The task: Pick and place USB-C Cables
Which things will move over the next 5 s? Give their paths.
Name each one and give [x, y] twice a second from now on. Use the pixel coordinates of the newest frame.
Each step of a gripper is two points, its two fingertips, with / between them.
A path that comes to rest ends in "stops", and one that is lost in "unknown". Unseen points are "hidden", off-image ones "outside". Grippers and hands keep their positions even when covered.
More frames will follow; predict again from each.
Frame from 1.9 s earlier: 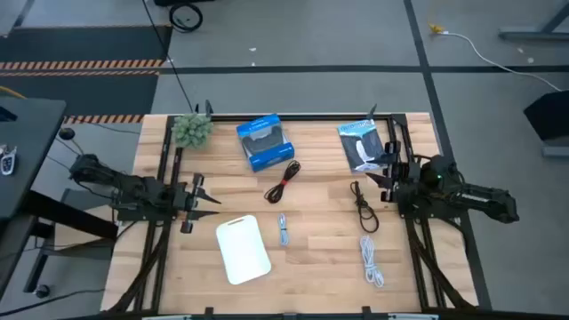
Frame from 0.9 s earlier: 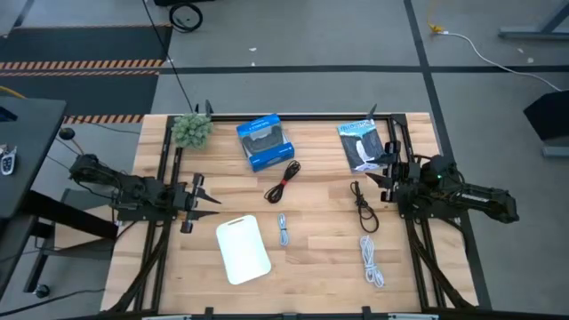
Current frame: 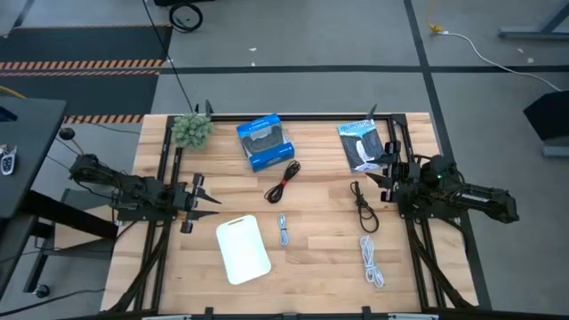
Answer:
black cable with red strap: [283, 182] [283, 182] [283, 182] [283, 182] [283, 182] [283, 182] [283, 182] [278, 183] [276, 184] [283, 220] [260, 247]
robot's left gripper: [221, 204]/[219, 213] [219, 206]/[216, 215] [220, 198]/[217, 207] [245, 190]/[245, 198] [268, 179]/[270, 185] [286, 181]/[290, 188] [285, 177]/[291, 186] [278, 182]/[282, 187] [283, 183]/[284, 186] [289, 228]/[288, 231] [259, 248]/[257, 251]

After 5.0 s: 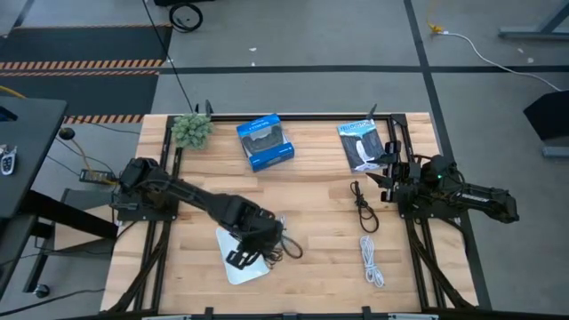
black cable with red strap: [260, 247] hidden hidden [244, 253] stops
robot's left gripper: [259, 248]/[257, 251] [249, 245]/[246, 247] [251, 247]/[249, 251] [253, 246]/[247, 255] [273, 228]/[268, 237] [293, 223]/[288, 230] [313, 222]/[308, 229] [299, 223]/[294, 229] [289, 228]/[283, 234] [285, 228]/[280, 232] [281, 223]/[279, 225]

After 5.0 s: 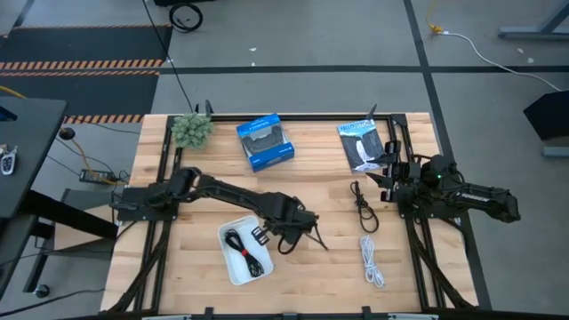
robot's left gripper: [281, 223]/[279, 225] [263, 229]/[261, 232] [253, 245]/[251, 247] [250, 243]/[248, 246] [249, 241]/[245, 248] [253, 235]/[247, 246] [276, 228]/[272, 237] [317, 213]/[314, 222] [334, 203]/[331, 212] [342, 205]/[339, 214] [343, 207]/[339, 215]

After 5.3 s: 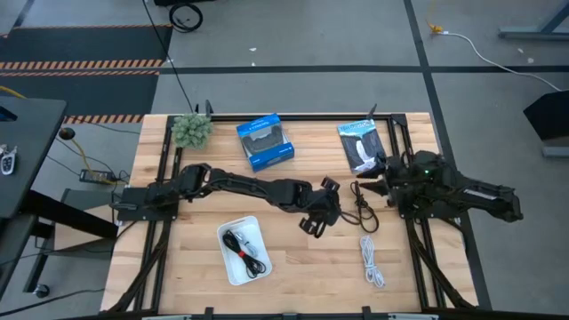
thin black cable: [365, 207] [365, 207] [365, 207] [365, 207] [365, 207] [365, 207] [320, 222] stops
robot's left gripper: [334, 205]/[330, 212] [321, 209]/[316, 217] [306, 216]/[301, 224] [301, 219]/[296, 227] [301, 219]/[296, 227] [302, 218]/[297, 226] [302, 218]/[297, 225] [310, 220]/[306, 229] [317, 216]/[313, 224] [316, 212]/[310, 225] [312, 206]/[308, 214]
robot's right gripper: [359, 185]/[358, 177] [349, 181]/[350, 175] [350, 192]/[353, 187] [349, 205]/[352, 200] [369, 196]/[376, 194] [368, 203]/[375, 200] [322, 213]/[324, 211] [329, 202]/[328, 200] [341, 191]/[338, 188] [345, 188]/[341, 184] [344, 184]/[340, 180]

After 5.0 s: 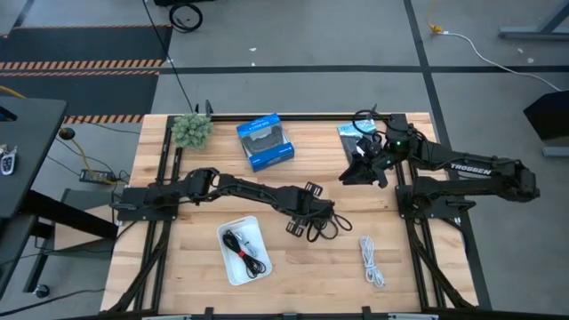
thin black cable: [320, 220] [317, 215] [289, 234] hidden [247, 251] [248, 252] [250, 254] [251, 255] hidden hidden [251, 254]
robot's left gripper: [312, 206]/[308, 214] [306, 207]/[305, 208] [281, 219]/[280, 221] [250, 241]/[249, 243] [228, 233]/[227, 235] [229, 235]/[228, 237] [233, 239]/[232, 241] [240, 244]/[239, 246] [236, 241]/[234, 245] [238, 233]/[233, 245] [277, 226]/[274, 236]
robot's right gripper: [344, 184]/[340, 180] [352, 173]/[345, 169] [363, 149]/[355, 142] [361, 132]/[355, 124] [361, 136]/[355, 129] [360, 135]/[354, 127] [361, 136]/[354, 128] [361, 136]/[354, 128] [361, 136]/[354, 128] [361, 136]/[354, 128] [335, 161]/[332, 159]

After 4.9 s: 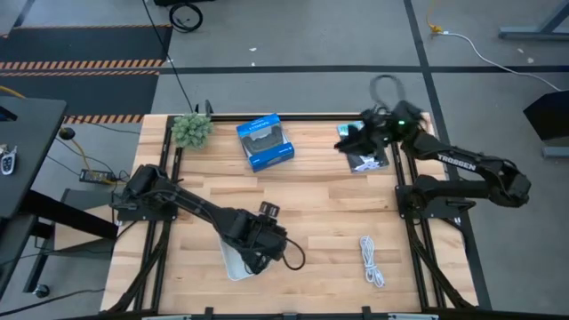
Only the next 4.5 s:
white bundled cable: [371, 261] [371, 261] [371, 261] [371, 261] [368, 262] [353, 264] [326, 263] stops
robot's left gripper: [274, 228]/[270, 238] [275, 217]/[269, 225] [285, 189]/[281, 198] [280, 168]/[276, 177] [262, 175]/[259, 186] [250, 188]/[248, 199] [236, 207]/[233, 218] [227, 227]/[223, 238] [251, 238]/[246, 249] [270, 245]/[266, 256]
robot's right gripper: [340, 151]/[335, 148] [339, 199]/[342, 196] [356, 230]/[362, 227] [370, 246]/[378, 245] [374, 254]/[382, 251] [337, 256]/[344, 255] [303, 253]/[306, 252] [301, 263]/[302, 259] [290, 236]/[291, 228] [295, 235]/[295, 227]

